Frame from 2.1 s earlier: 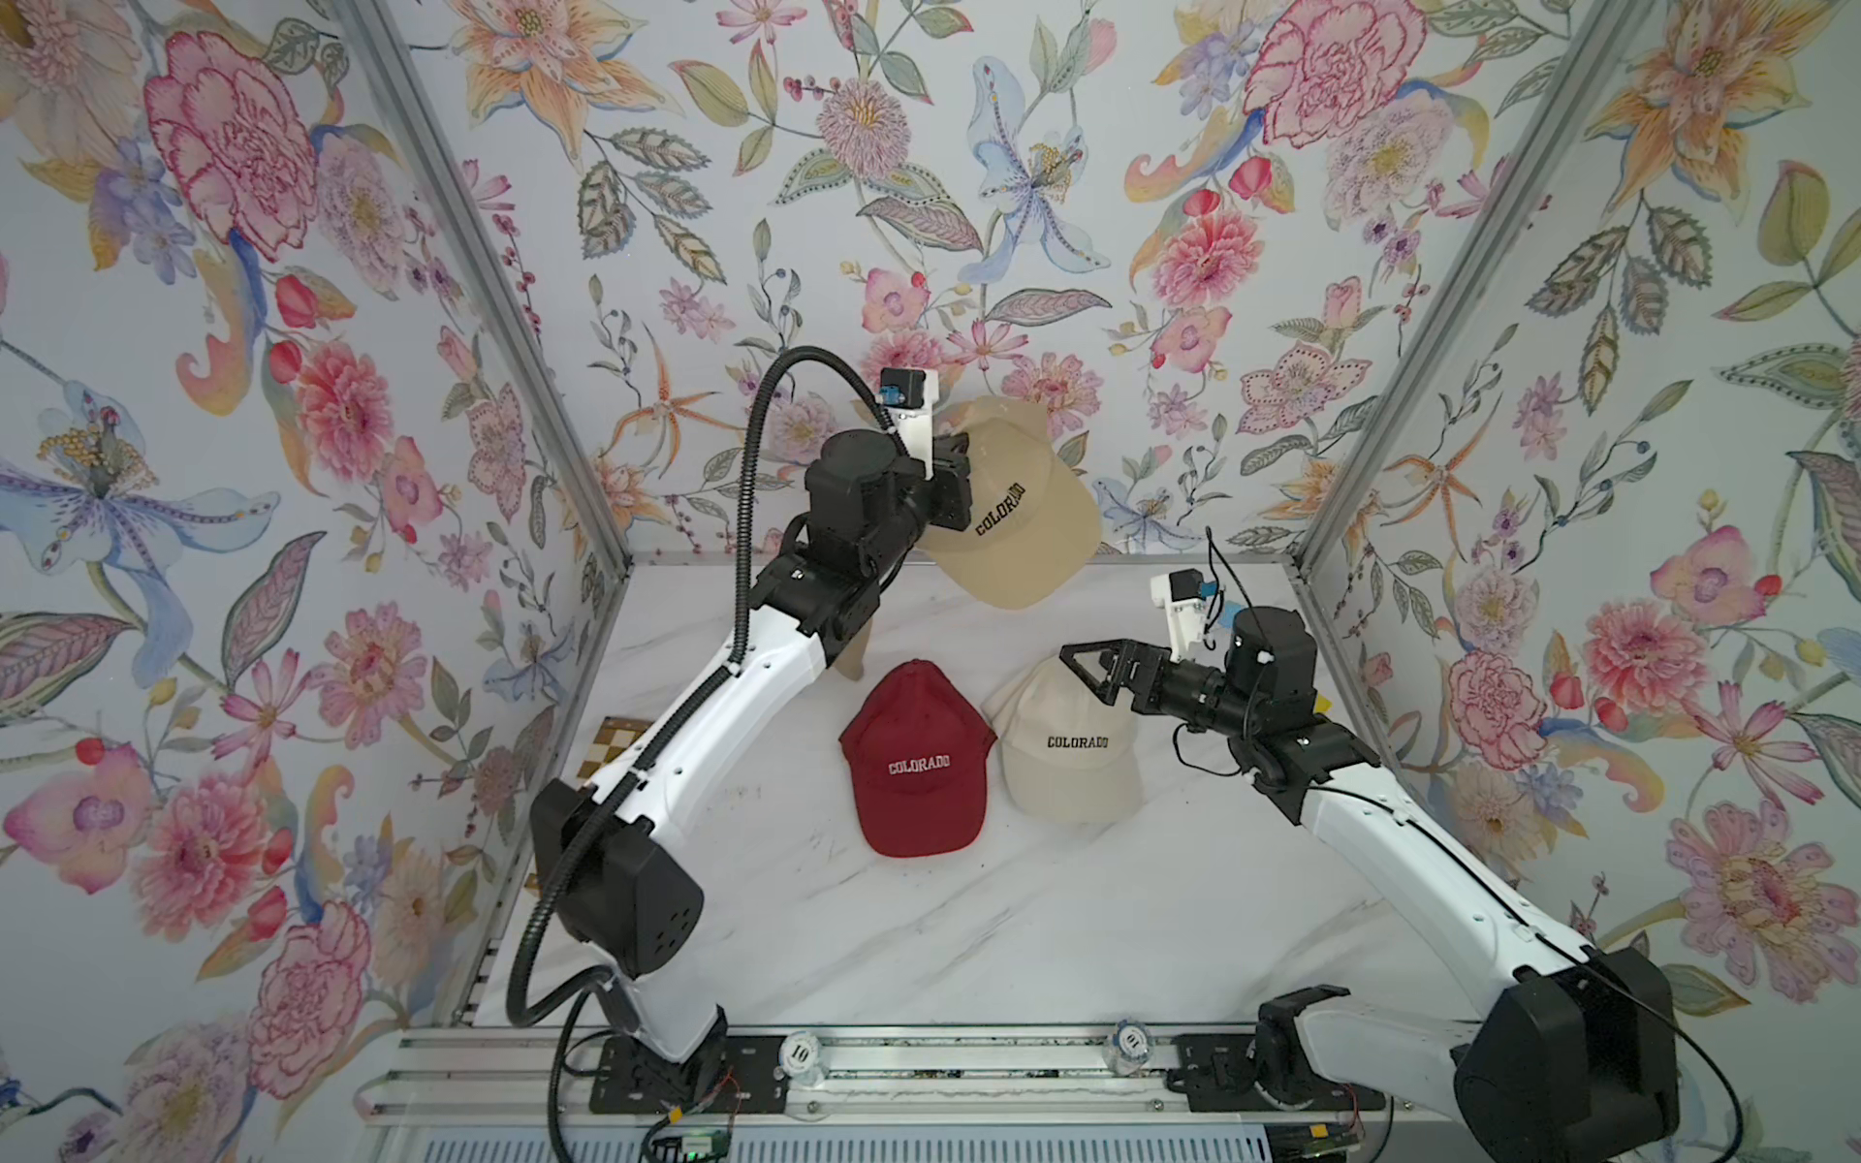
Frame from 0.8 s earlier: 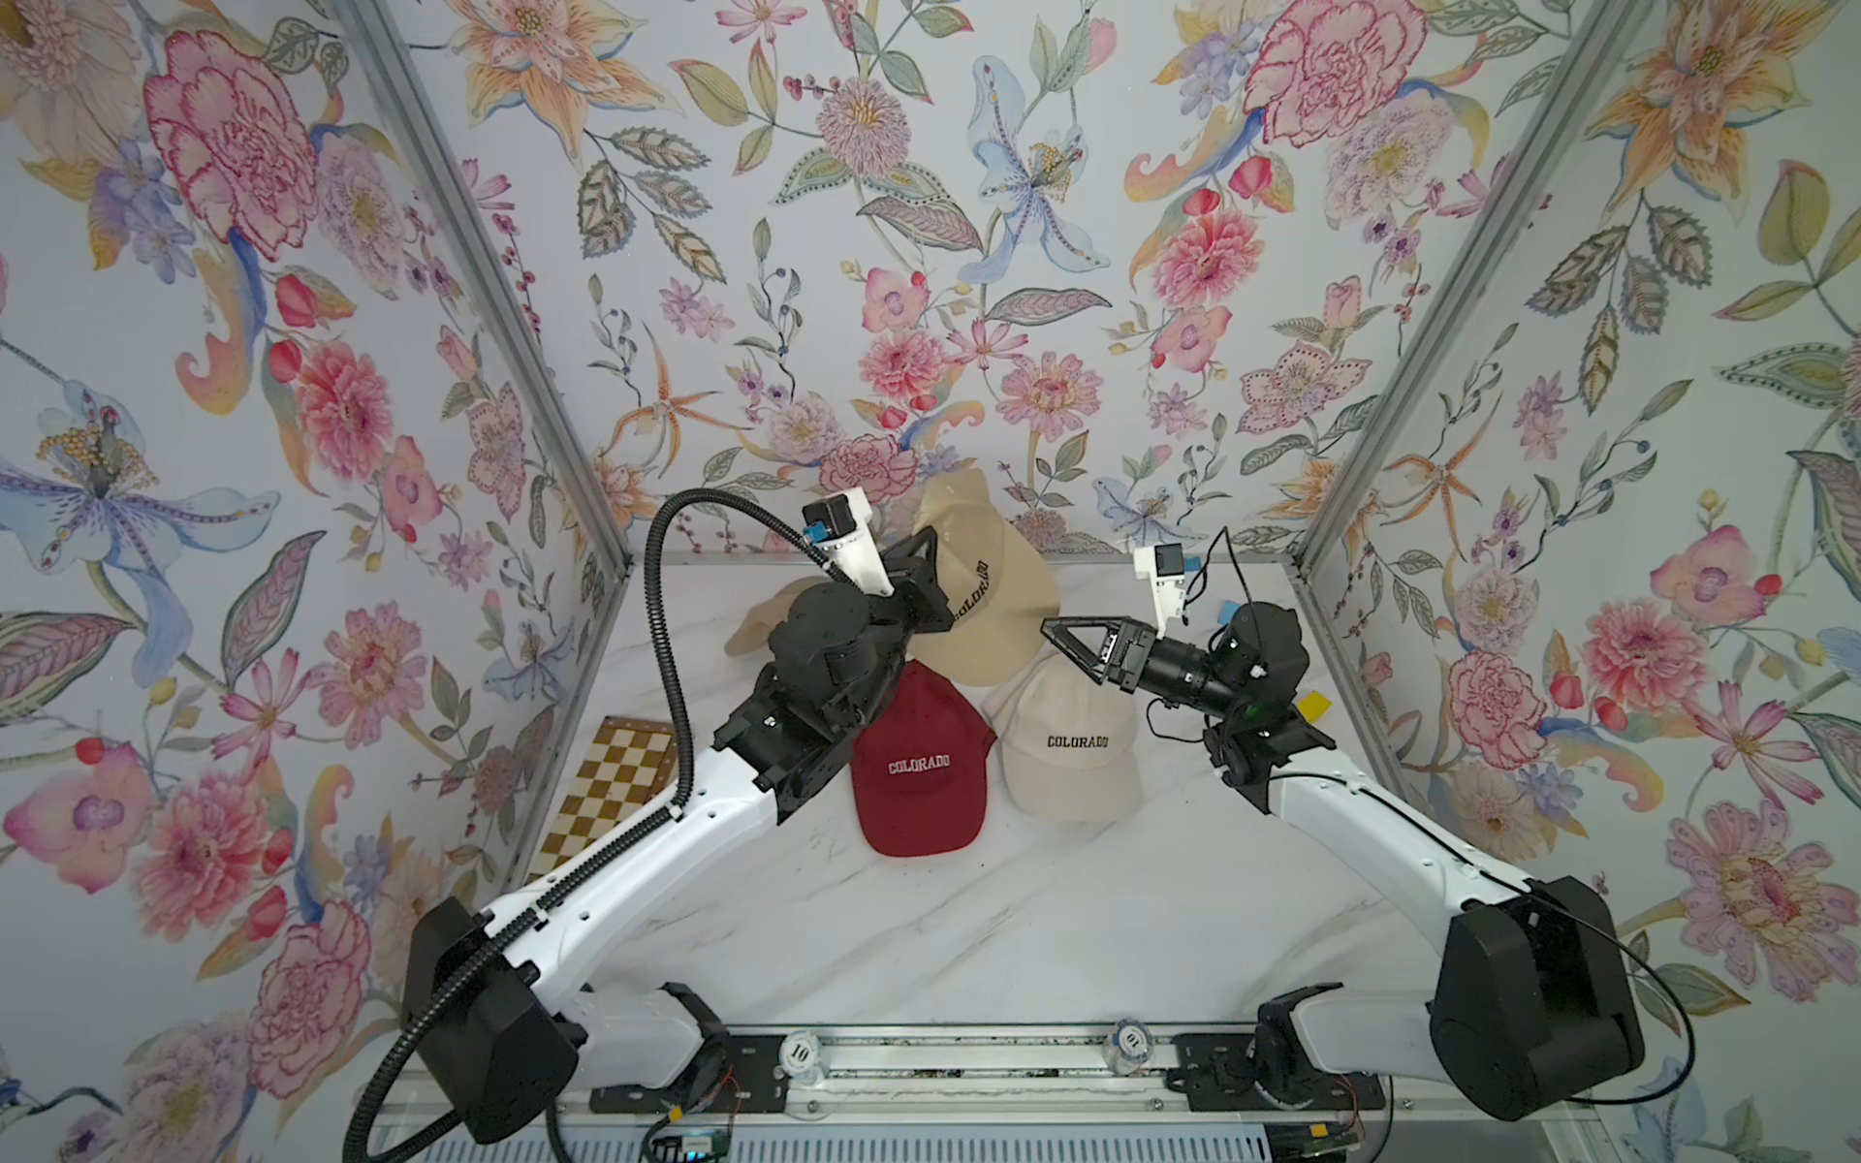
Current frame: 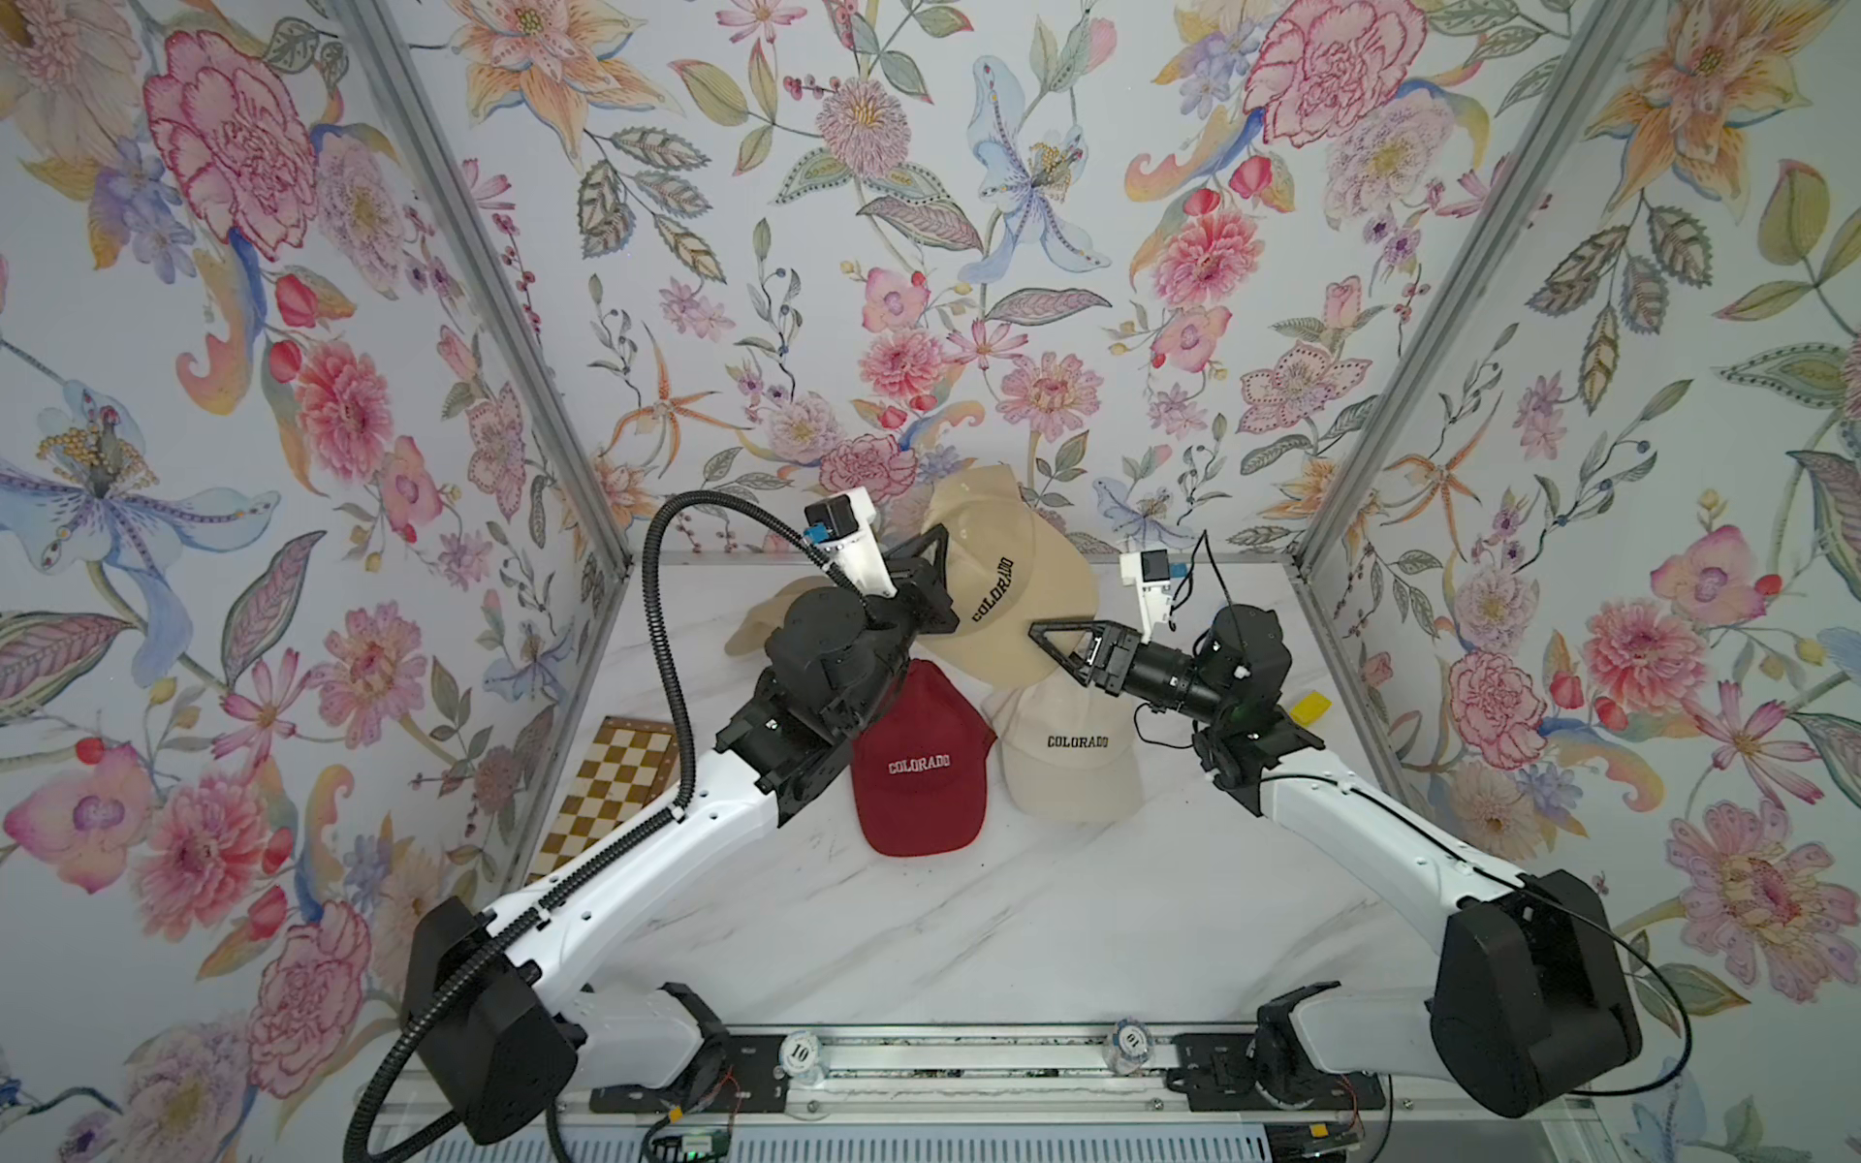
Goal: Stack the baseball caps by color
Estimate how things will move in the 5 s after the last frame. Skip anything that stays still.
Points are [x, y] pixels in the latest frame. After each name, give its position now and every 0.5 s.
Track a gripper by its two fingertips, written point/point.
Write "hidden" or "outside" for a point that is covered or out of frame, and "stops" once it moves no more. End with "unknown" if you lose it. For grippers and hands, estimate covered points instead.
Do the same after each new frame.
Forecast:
tan baseball cap: [1006, 576] [1027, 587] [1035, 599] [1032, 602] [1029, 605] [1029, 613] [1027, 616] [1017, 629] [930, 626] [878, 622] [901, 627]
robot's left gripper: [942, 531]/[945, 531] [937, 556]/[962, 556] [864, 534]/[928, 560] [911, 615]/[948, 636] [947, 623]/[958, 633] [940, 613]/[954, 626] [940, 623]/[945, 627] [914, 622]/[920, 625] [910, 613]/[915, 616] [898, 555]/[906, 558] [915, 549]/[925, 553]
robot's right gripper: [1032, 628]/[1046, 630] [1060, 621]/[1060, 621] [1081, 636]/[1081, 635] [1080, 640]/[1080, 639] [1075, 641]/[1076, 641] [1069, 643]/[1070, 643] [1070, 645]/[1070, 645] [1066, 659]/[1066, 658] [1070, 665]/[1070, 664] [1083, 648]/[1098, 639] [1058, 653]/[1096, 609]

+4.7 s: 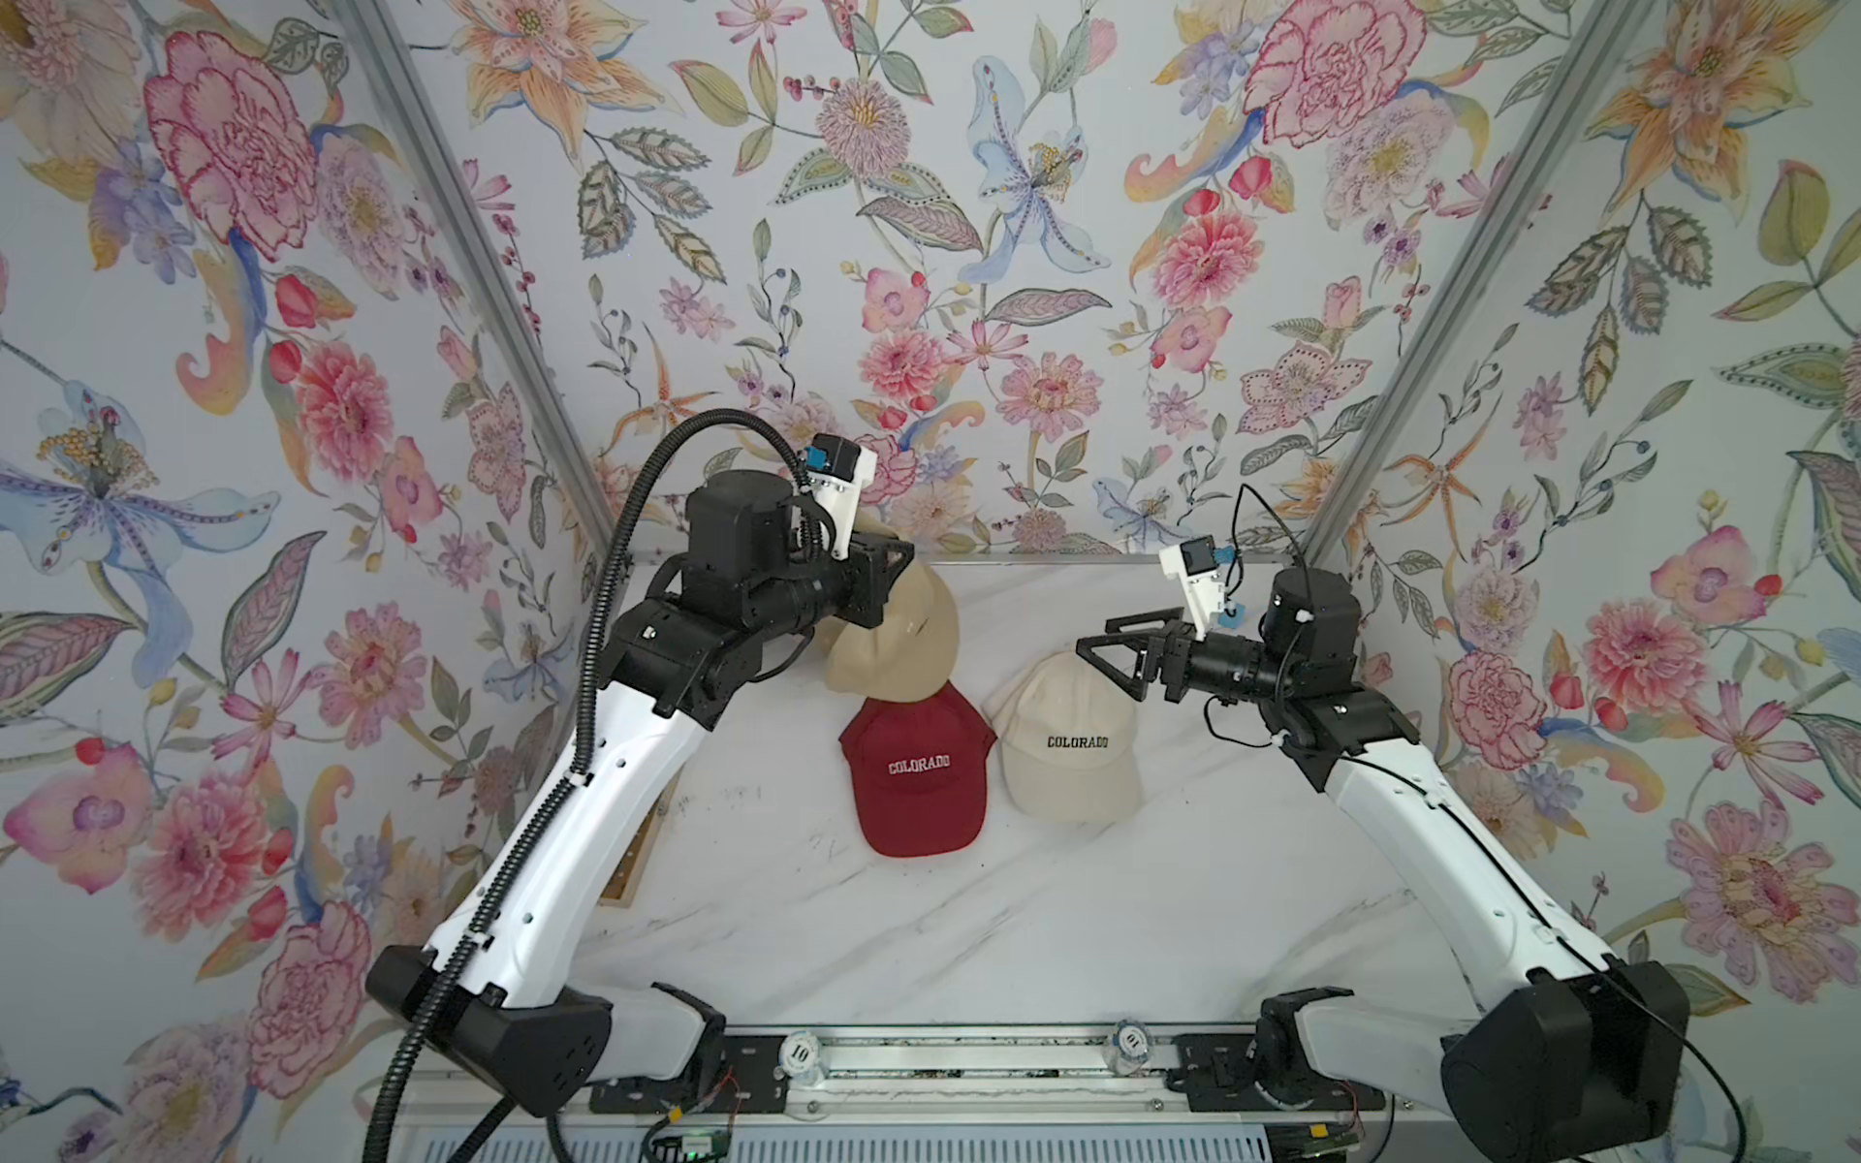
tan baseball cap: [887, 622] [908, 629] [939, 637] [954, 642] [963, 645] [977, 620] [985, 569] [979, 557] [985, 596] [980, 618] [980, 622]
robot's left gripper: [903, 548]/[912, 551] [935, 554]/[945, 559] [988, 564]/[997, 571] [998, 577]/[1007, 583] [1001, 579]/[1011, 585] [998, 575]/[1011, 584] [684, 544]/[800, 567] [735, 649]/[831, 662] [772, 633]/[864, 657] [793, 625]/[881, 653] [805, 626]/[889, 655]
robot's right gripper: [1079, 645]/[1105, 627] [1040, 660]/[1083, 604] [982, 643]/[1031, 583] [980, 610]/[1022, 566] [978, 600]/[1000, 578] [991, 594]/[994, 591] [1017, 491]/[1021, 490] [986, 482]/[989, 482] [993, 536]/[995, 537] [985, 557]/[988, 557] [985, 570]/[988, 570]

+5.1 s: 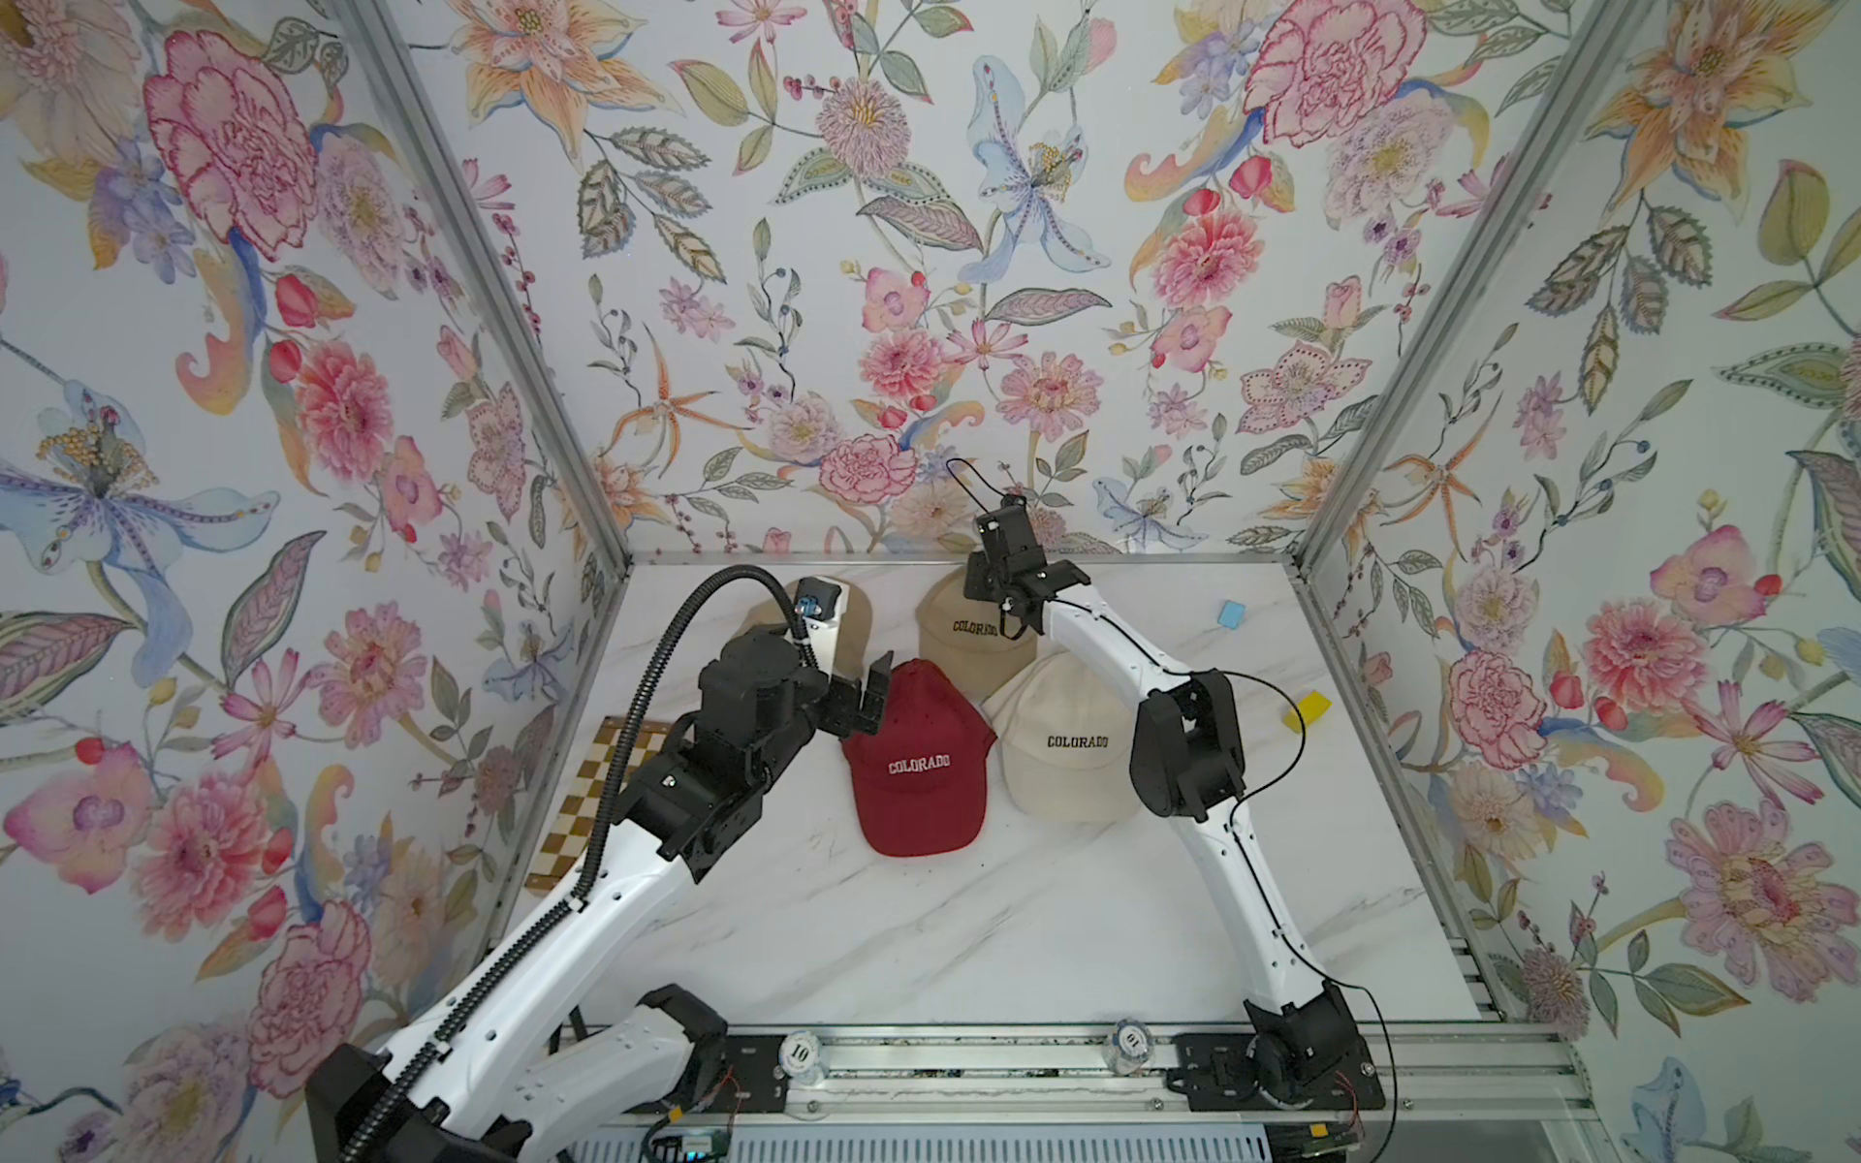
tan baseball cap: [805, 625] [805, 625] [805, 625] [805, 625] [803, 624] [800, 622] [779, 555] [867, 582] [926, 627] [979, 663] [997, 663]
robot's left gripper: [805, 626]/[889, 655] [754, 618]/[838, 621] [766, 663]/[830, 636] [778, 648]/[831, 615] [780, 635]/[817, 612] [790, 596]/[791, 595] [795, 511]/[797, 511] [842, 510]/[845, 510] [907, 567]/[910, 568] [983, 611]/[984, 614] [1010, 617]/[1011, 620]
robot's right gripper: [976, 569]/[995, 571] [958, 543]/[1021, 544] [1039, 612]/[1110, 594] [1133, 642]/[1208, 631] [1135, 645]/[1209, 633] [1146, 650]/[1221, 636] [1132, 649]/[1199, 633] [1155, 636]/[1185, 633] [1127, 637]/[1122, 639] [1083, 639]/[1067, 650] [1057, 653]/[1039, 664]

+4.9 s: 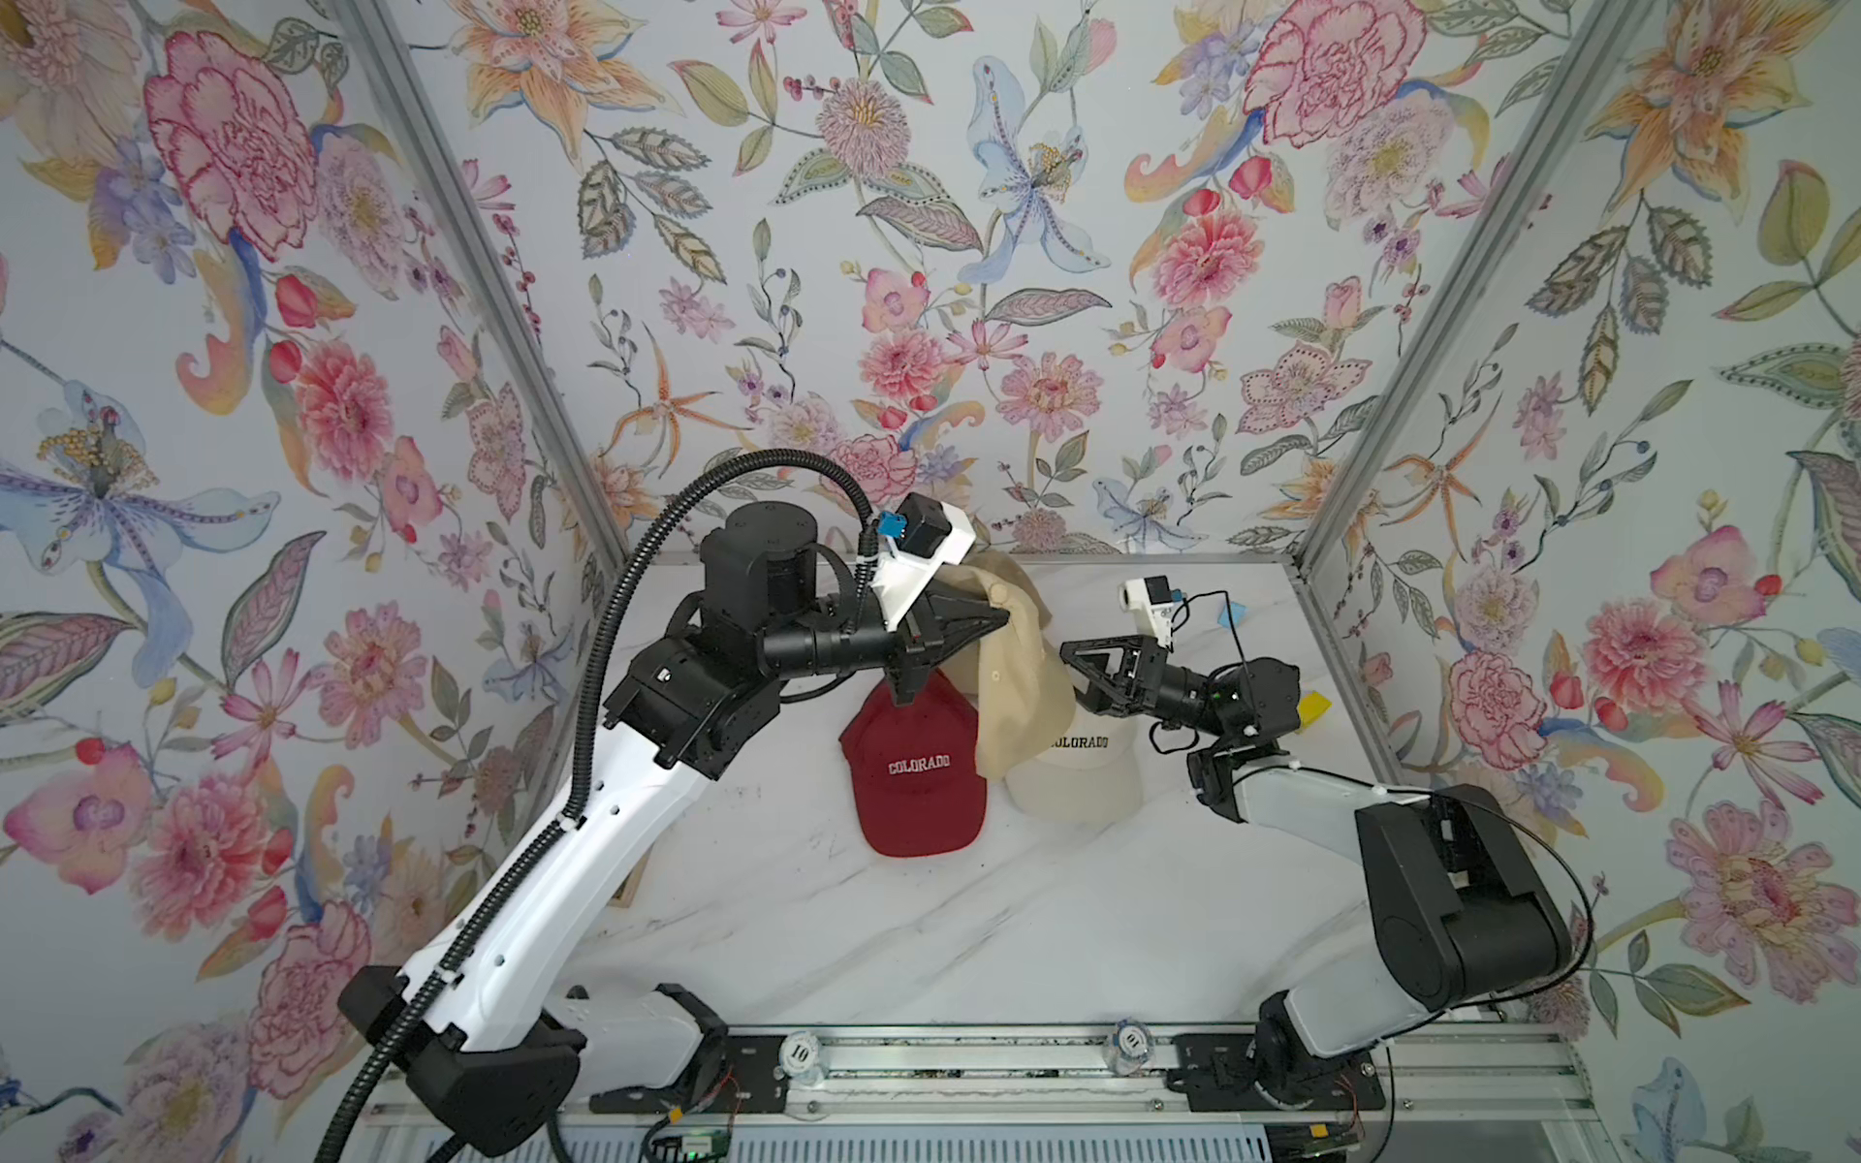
tan baseball cap: [997, 663] [997, 663] [1008, 658] [1020, 653] [1034, 643] [1019, 656] [1012, 663] [1019, 661] [1021, 663] [994, 651] [958, 629]
robot's left gripper: [1006, 616]/[1008, 618] [1011, 619]/[1012, 621] [1000, 642]/[1001, 645] [875, 603]/[934, 665] [861, 657]/[907, 697] [901, 656]/[929, 690] [924, 663]/[950, 690] [947, 676]/[954, 683] [952, 688]/[953, 689] [963, 662]/[964, 663] [975, 609]/[977, 611]
robot's right gripper: [1062, 649]/[1042, 663] [1051, 656]/[1039, 663] [1072, 646]/[1072, 646] [1120, 631]/[1120, 632] [1138, 618]/[1138, 618] [1123, 628]/[1123, 628] [1113, 634]/[1113, 634] [1111, 637]/[1111, 637] [1131, 635]/[1131, 635] [1129, 634]/[1135, 627] [1068, 664]/[1105, 618]

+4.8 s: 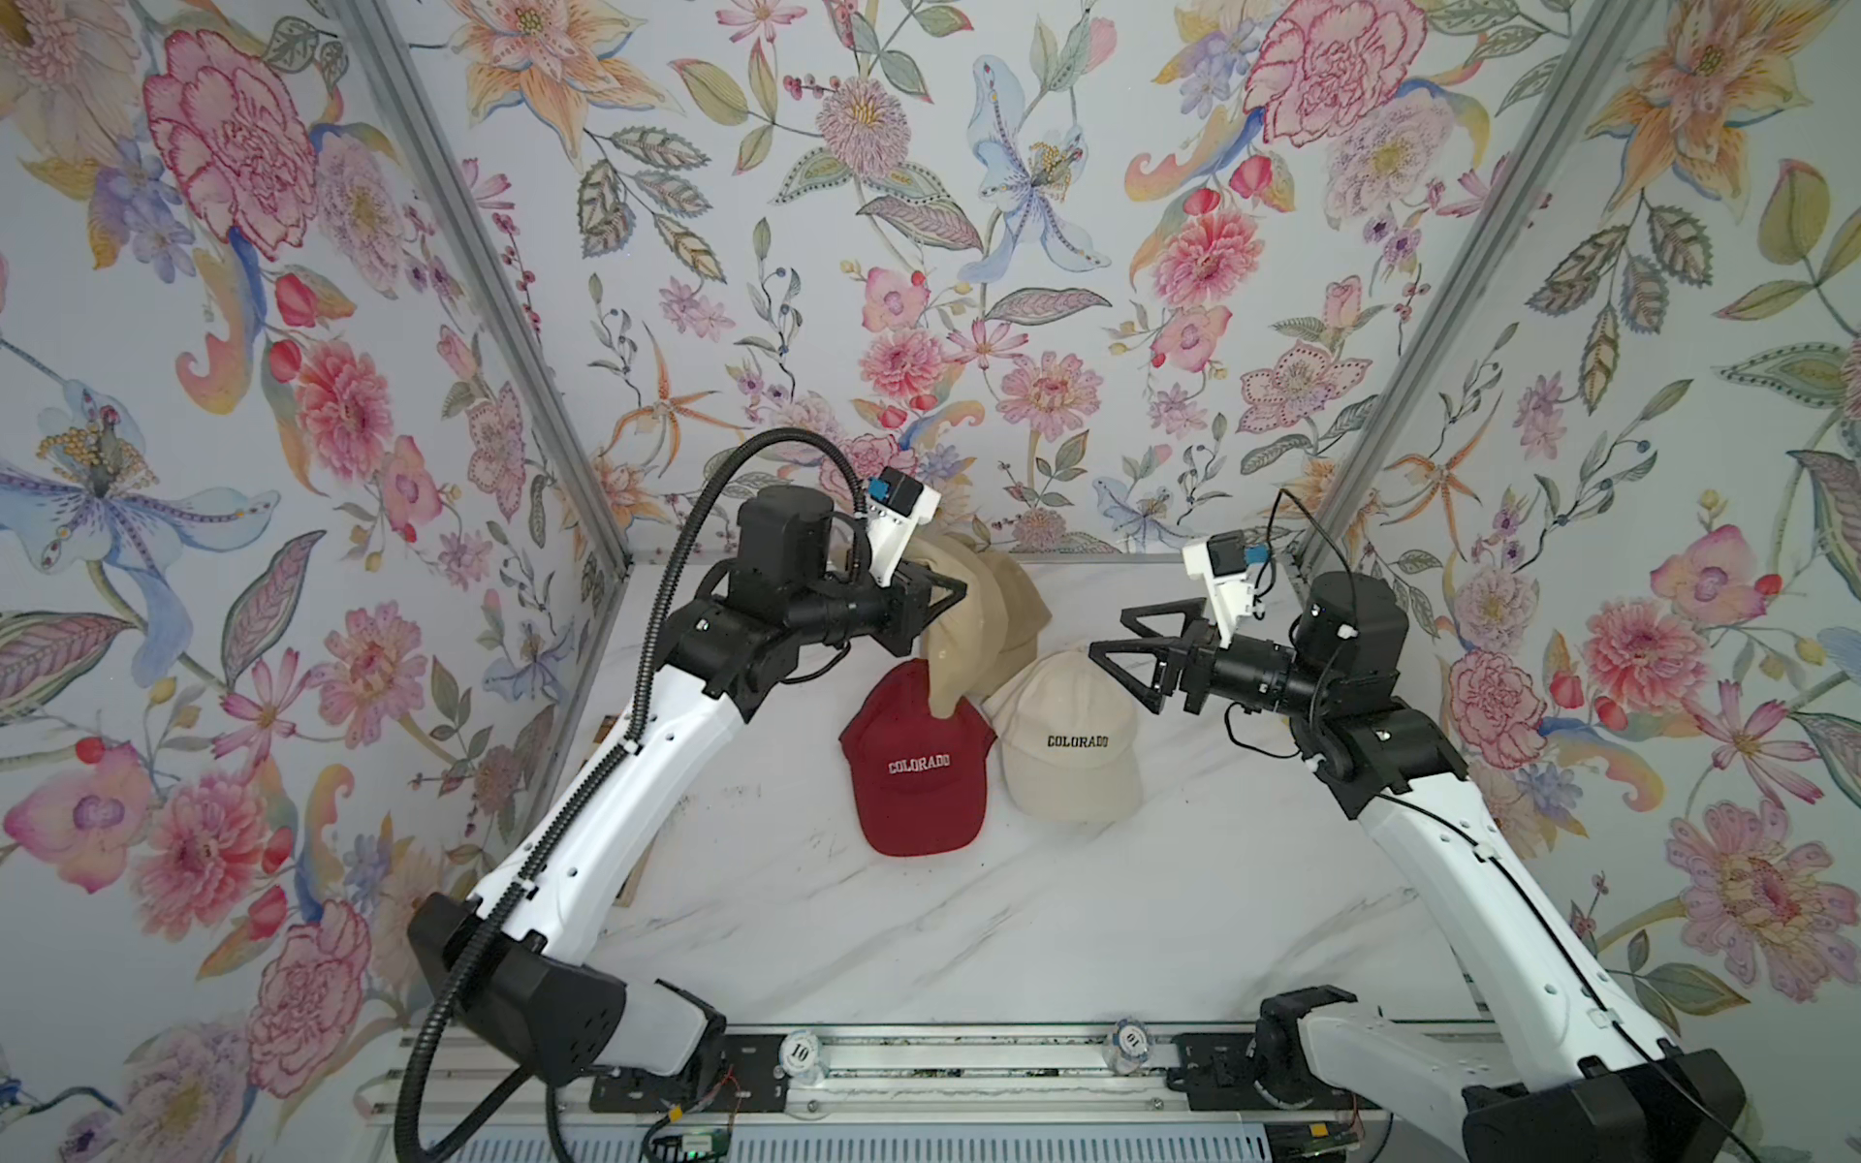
tan baseball cap: [954, 616] [966, 653] [974, 677] [972, 684] [975, 685] [994, 662] [1013, 640] [1016, 587] [992, 580] [979, 600] [977, 607]
robot's left gripper: [964, 592]/[967, 593] [982, 663]/[984, 665] [990, 667]/[992, 669] [995, 671]/[997, 674] [983, 675]/[984, 677] [972, 654]/[991, 682] [758, 527]/[855, 574] [735, 609]/[830, 627] [768, 630]/[856, 646] [787, 632]/[872, 652] [804, 628]/[886, 652]
robot's right gripper: [1093, 648]/[1122, 617] [1020, 699]/[1063, 627] [980, 722]/[1011, 641] [972, 698]/[998, 638] [985, 674]/[986, 672] [985, 679]/[986, 676] [1024, 644]/[1025, 642] [1064, 524]/[1067, 524] [1018, 533]/[1020, 533] [994, 563]/[996, 564] [1005, 579]/[1007, 580]

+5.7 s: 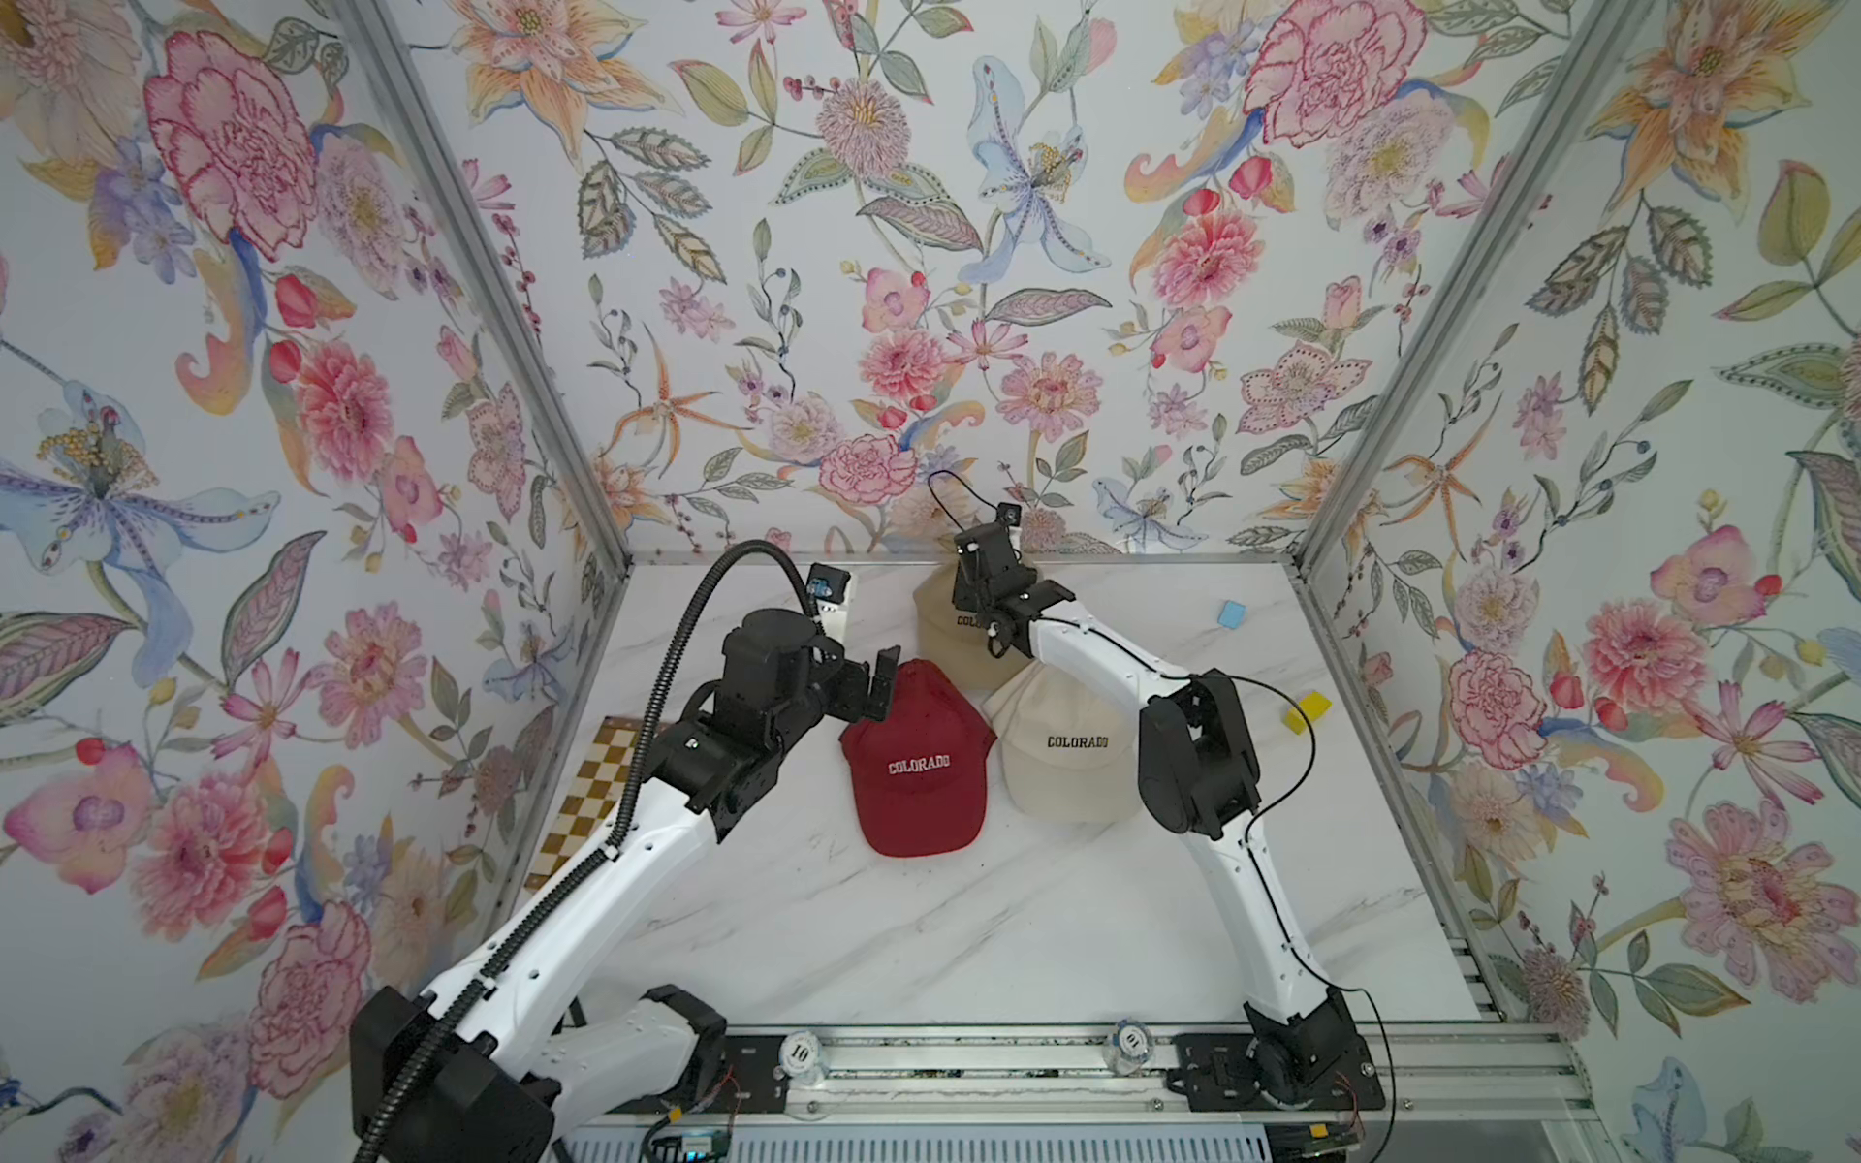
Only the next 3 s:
robot's left gripper: [819, 626]/[898, 651] [836, 619]/[913, 646] [845, 614]/[920, 643] [824, 573]/[906, 603] [683, 699]/[770, 696] [637, 763]/[718, 744] [649, 721]/[728, 709]
robot's right gripper: [969, 570]/[1010, 577] [951, 580]/[1012, 583] [949, 586]/[1010, 586] [971, 543]/[1041, 538] [1158, 702]/[1238, 702] [1183, 723]/[1262, 727] [1202, 713]/[1278, 722]

